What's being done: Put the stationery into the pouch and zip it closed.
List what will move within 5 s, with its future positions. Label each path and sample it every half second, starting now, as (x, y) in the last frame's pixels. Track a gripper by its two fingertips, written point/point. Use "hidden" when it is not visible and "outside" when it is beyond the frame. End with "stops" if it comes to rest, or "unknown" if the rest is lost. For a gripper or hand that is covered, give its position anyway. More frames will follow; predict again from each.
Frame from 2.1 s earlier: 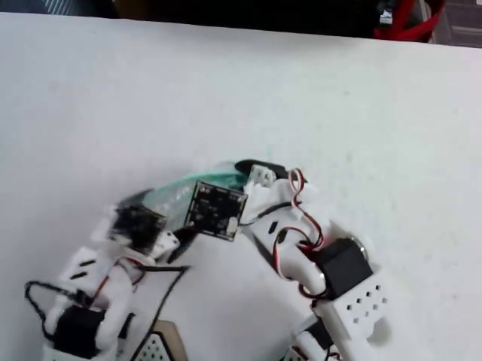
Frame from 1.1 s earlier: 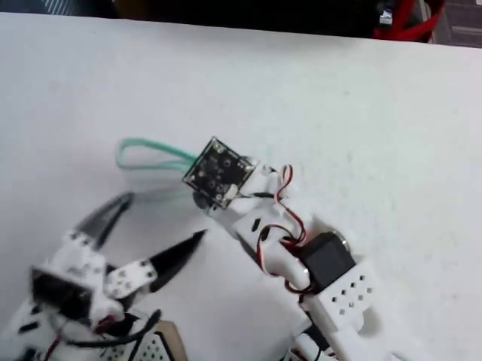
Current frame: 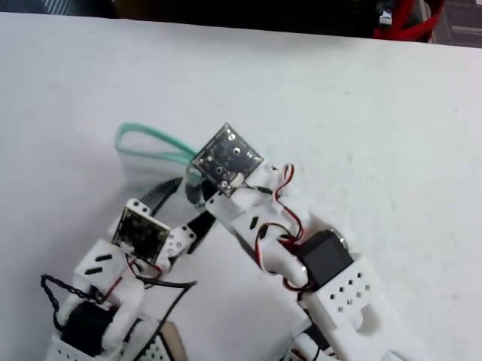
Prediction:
teal mesh zipper pouch: (187, 165) (185, 167) (183, 168) (181, 169) (180, 168) (179, 166) (176, 168) (176, 173) (175, 174) (173, 175) (199, 158)
yellow pen: hidden hidden hidden hidden hidden hidden hidden (170, 190) (169, 190) (169, 190) (193, 177)
left gripper: (183, 178)/(218, 207) (176, 175)/(206, 197) (170, 172)/(194, 187) (163, 170)/(182, 177) (142, 164)/(160, 170) (119, 159)/(137, 165) (88, 159)/(106, 162) (53, 162)/(70, 164) (44, 165)/(62, 167) (35, 168)/(54, 170) (62, 168)/(93, 160)
right gripper: (202, 168)/(206, 164) (199, 170)/(204, 166) (196, 172)/(201, 167) (194, 174)/(198, 169) (192, 173)/(197, 168) (191, 172)/(195, 168) (188, 172)/(192, 168) (187, 173)/(192, 169) (186, 174)/(191, 169) (185, 174)/(190, 170) (211, 159)/(216, 154)

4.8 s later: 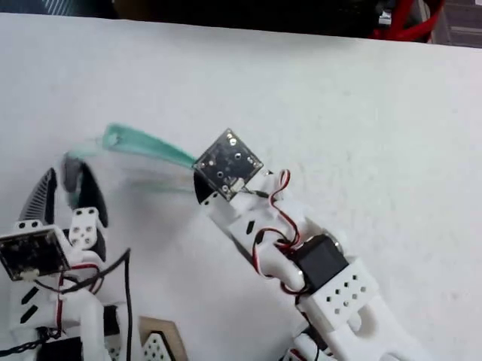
teal mesh zipper pouch: (182, 163) (225, 149) (242, 144) (227, 143) (203, 122) (240, 111) (279, 129) (275, 178) (261, 234) (253, 254) (252, 256)
yellow pen: (172, 183) (224, 169) (245, 163) (237, 166) (198, 139) (232, 124) (270, 134) (265, 179) (251, 232) (245, 253) (243, 256)
white and teal marker: hidden (246, 172) (246, 172) (240, 177) (203, 151) (236, 136) (265, 144) (258, 190) (244, 245) (243, 265) (243, 267)
dark maroon pen: hidden (244, 183) (244, 183) (242, 187) (206, 167) (233, 151) (252, 153) (245, 200) (233, 258) (232, 281) (232, 284)
left gripper: (52, 167)/(81, 160) (77, 169)/(111, 161) (104, 175)/(136, 168) (122, 175)/(153, 172) (127, 175)/(158, 173) (127, 175)/(159, 173) (127, 175)/(159, 173) (127, 175)/(159, 173) (127, 175)/(159, 173) (127, 175)/(159, 173) (109, 185)/(140, 180)
right gripper: (194, 167)/(199, 162) (236, 146)/(242, 143) (252, 135)/(258, 132) (215, 102)/(221, 98) (204, 59)/(214, 56) (258, 50)/(267, 48) (323, 92)/(330, 90) (327, 139)/(334, 136) (317, 186)/(324, 182) (309, 199)/(317, 195) (264, 223)/(273, 216)

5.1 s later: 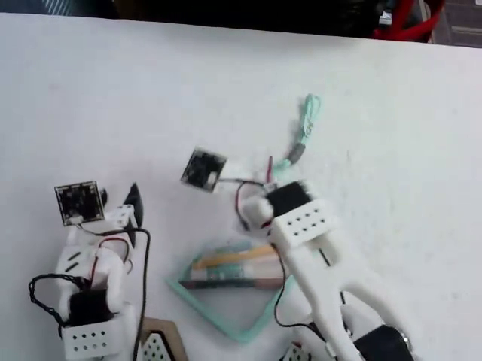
teal mesh zipper pouch: (252, 256) (252, 255) (240, 190) (241, 189) (241, 188) (246, 196) (246, 202) stops
yellow pen: (243, 256) (242, 256) (230, 192) (232, 190) (233, 188) (236, 193) stops
white and teal marker: (242, 267) (241, 267) (230, 205) (231, 203) (232, 202) (230, 205) (229, 199) stops
dark maroon pen: (232, 284) (231, 282) (221, 217) (221, 214) (221, 212) (214, 211) (212, 198) stops
left gripper: (105, 187)/(135, 181) (90, 195)/(120, 186) (90, 195)/(120, 186) (92, 194)/(122, 185) (93, 193)/(123, 185) (93, 193)/(123, 185) (93, 193)/(123, 185) (95, 193)/(125, 185) (110, 193)/(141, 188) stops
right gripper: (253, 229)/(262, 221) (236, 243)/(246, 238) (242, 165)/(251, 159) (244, 154)/(252, 149) (246, 144)/(254, 139) (276, 154)/(283, 150) (307, 155)/(315, 154) (334, 138)/(340, 136) (391, 130)/(398, 129) (407, 150)/(413, 148) (360, 174)/(366, 173)

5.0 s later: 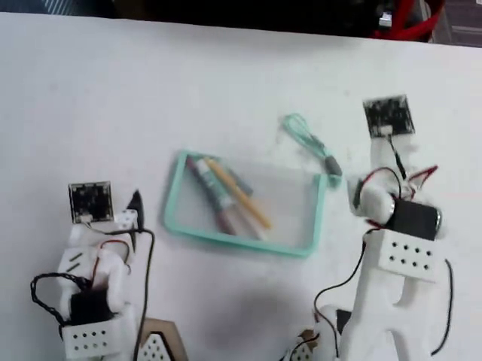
left gripper: (107, 194)/(138, 189) (92, 162)/(129, 161) (83, 174)/(115, 175) (78, 215)/(99, 215) (72, 239)/(87, 239) (69, 230)/(83, 229) (89, 210)/(102, 210) (117, 217)/(130, 218) (127, 238)/(139, 241) (130, 241)/(142, 245) (130, 241)/(142, 245)
right gripper: (360, 174)/(366, 173) (320, 178)/(327, 177) (306, 185)/(313, 185) (309, 195)/(315, 194) (325, 218)/(329, 217) (345, 243)/(340, 247) (373, 191)/(376, 193) (334, 199)/(339, 200) (316, 233)/(322, 233) (314, 246)/(320, 246) (314, 246)/(320, 246)

